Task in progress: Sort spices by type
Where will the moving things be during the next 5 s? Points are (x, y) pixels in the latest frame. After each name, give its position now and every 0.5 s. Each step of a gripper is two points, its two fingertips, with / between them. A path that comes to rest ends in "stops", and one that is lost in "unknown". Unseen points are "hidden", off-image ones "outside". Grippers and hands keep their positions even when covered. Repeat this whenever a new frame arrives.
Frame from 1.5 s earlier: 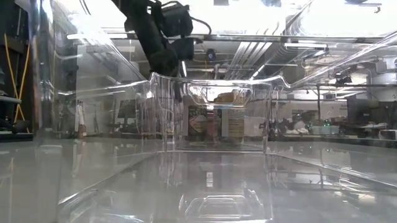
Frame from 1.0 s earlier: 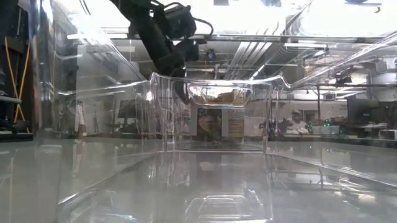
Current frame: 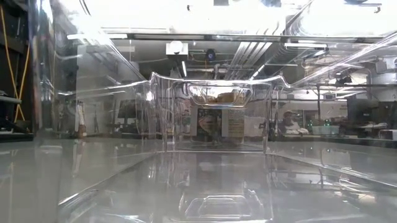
tan spice jar with white label: hidden hidden (4, 88) (58, 101) (102, 114) (105, 117) (105, 117) (105, 117) (106, 117) (109, 117) (110, 117)
robot's left gripper: outside outside outside (58, 78)/(58, 78) (113, 74)/(113, 74) (131, 49)/(126, 43) (120, 73)/(106, 59) (117, 88)/(101, 80) (114, 96)/(94, 92) (123, 96)/(105, 93) (120, 103)/(101, 100)

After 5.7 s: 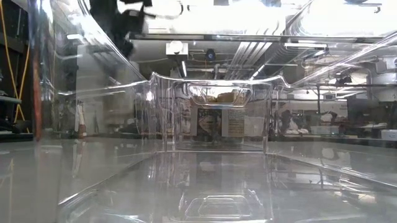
tan spice jar with white label: (118, 99) (190, 62) (200, 106) (205, 115) (204, 118) (201, 118) stops
robot's left gripper: (125, 80)/(116, 79) (190, 55)/(187, 51) (202, 97)/(199, 98) (208, 95)/(205, 96) (214, 91)/(214, 92) (209, 73)/(206, 73) (171, 33)/(170, 17) (158, 39)/(162, 24) (159, 41)/(164, 27) stops

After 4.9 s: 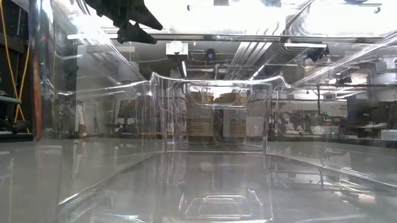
orange and brown spice pouch: hidden hidden hidden hidden (260, 54) (270, 76) (273, 94) (272, 99) stops
robot's left gripper: (158, 43)/(163, 29) (157, 44)/(162, 31) (158, 26)/(160, 12) (152, 23)/(154, 9) (151, 22)/(151, 10) (149, 23)/(147, 14) (149, 24)/(147, 15) (148, 26)/(145, 18) (139, 37)/(140, 34) (117, 58)/(128, 54) (76, 101)/(96, 103)
robot's right gripper: outside outside outside outside (267, 37)/(267, 38) (277, 68)/(278, 68) (268, 81)/(272, 82) (262, 73)/(286, 78) (246, 31)/(268, 42) (216, 23)/(230, 32) (227, 37)/(236, 43)

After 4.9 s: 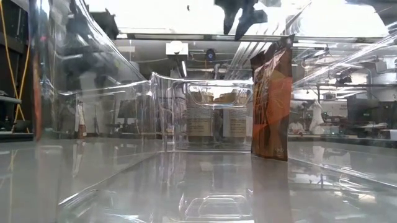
brown spice pouch with barcode: hidden hidden hidden hidden hidden hidden hidden (119, 68) (154, 20) (186, 6) (204, 20)
robot's left gripper: (82, 94)/(101, 96) (69, 103)/(90, 106) (64, 113)/(85, 119) (66, 111)/(86, 118) (73, 110)/(92, 115) (73, 114)/(92, 119) (86, 121)/(88, 122) (130, 92)/(130, 92) (153, 2)/(153, 2) outside outside
robot's right gripper: (226, 35)/(236, 42) (229, 40)/(236, 46) (230, 41)/(236, 47) (230, 41)/(236, 47) (228, 41)/(235, 47) (225, 40)/(233, 46) (225, 41)/(233, 47) (229, 44)/(236, 48) (242, 25)/(247, 30) outside/(255, 2) outside

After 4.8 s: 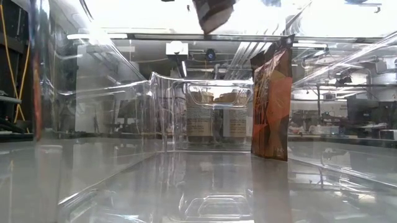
orange and brown spice pouch: (272, 102) (272, 102) (272, 102) (272, 102) (274, 101) (287, 100) (296, 99) stops
brown spice pouch with barcode: (212, 6) (192, 40) (190, 62) (213, 59) (222, 76) (233, 83) (246, 90) (259, 94) (262, 96) (256, 97) (256, 97)
clear plastic bin: (217, 127) (217, 127) (217, 127) (217, 127) (219, 127) (226, 127) (230, 127) stops
robot's left gripper: outside (221, 13)/(221, 13) (189, 47)/(188, 47) (213, 71)/(213, 71) (207, 80)/(206, 81) (229, 89)/(228, 90) (251, 78)/(228, 83) (274, 66)/(251, 76) (274, 38)/(255, 46) (220, 26)/(207, 25) (106, 6)/outside

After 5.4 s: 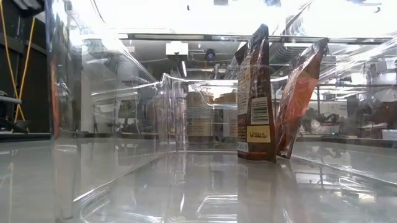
red and brown spice pouch: hidden hidden hidden hidden hidden hidden hidden hidden hidden (183, 20) (185, 36)
robot's left gripper: outside outside outside outside outside outside outside outside outside outside (188, 50)/(188, 50)

